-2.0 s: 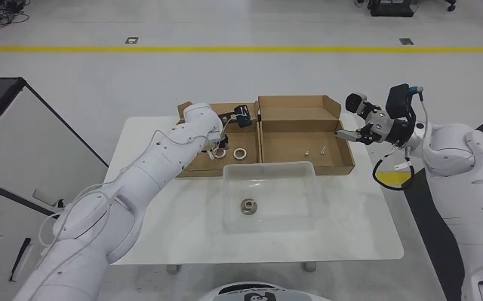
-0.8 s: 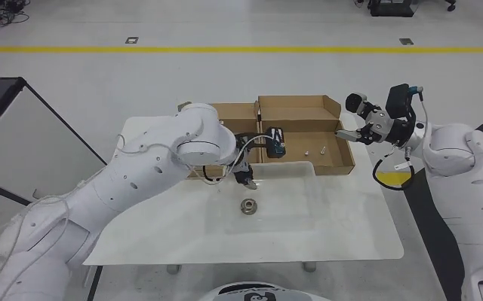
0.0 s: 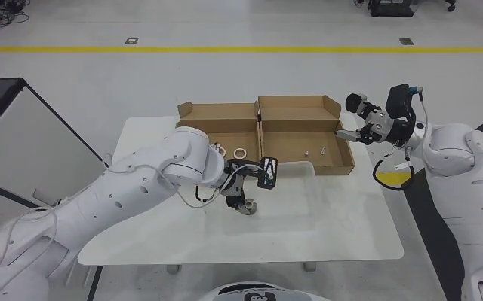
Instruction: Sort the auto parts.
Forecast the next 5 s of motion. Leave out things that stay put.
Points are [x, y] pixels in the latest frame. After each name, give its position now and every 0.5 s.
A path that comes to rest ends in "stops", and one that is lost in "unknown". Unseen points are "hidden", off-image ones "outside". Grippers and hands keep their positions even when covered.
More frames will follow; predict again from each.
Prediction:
robot's left gripper: [248, 190] [252, 195] [255, 193] [258, 194] [253, 196] [250, 200] stops

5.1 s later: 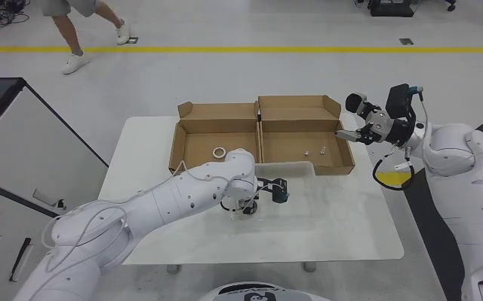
metal flange hub: [248, 206] [248, 206] [248, 206] [248, 205] [254, 197] [263, 187] [257, 177] [250, 166] [243, 155] [223, 149] [202, 143]
robot's left gripper: [249, 204] [249, 203] [249, 204] [248, 202] [253, 194] [261, 184] [259, 185] [255, 172] [237, 152] [209, 142] [174, 136]

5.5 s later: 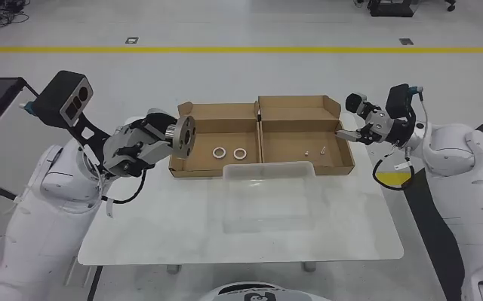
metal flange hub: [182, 137] [148, 141] [92, 139] [104, 143] [150, 151] [139, 148] [128, 145] [116, 143] [113, 144] [154, 142] [197, 137]
robot's left gripper: [169, 135] [144, 141] [76, 133] [115, 152] [133, 150] [79, 138] [117, 145] [103, 143] [99, 146] [116, 144] [187, 139]

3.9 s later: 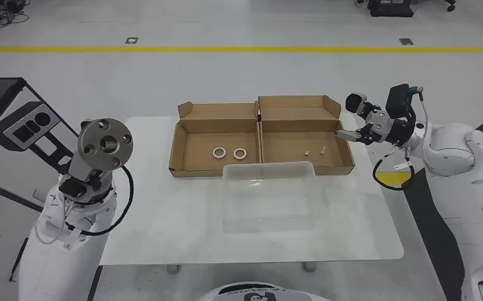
metal flange hub: [105, 144] [146, 142] [186, 140] [221, 126] [229, 114] [221, 122] [210, 132] [204, 144] [201, 150] [200, 154] [199, 155]
robot's left gripper: [99, 146] [102, 145] [176, 141] [218, 120] [222, 115] [214, 124] [207, 130] [202, 143] [201, 147] stops

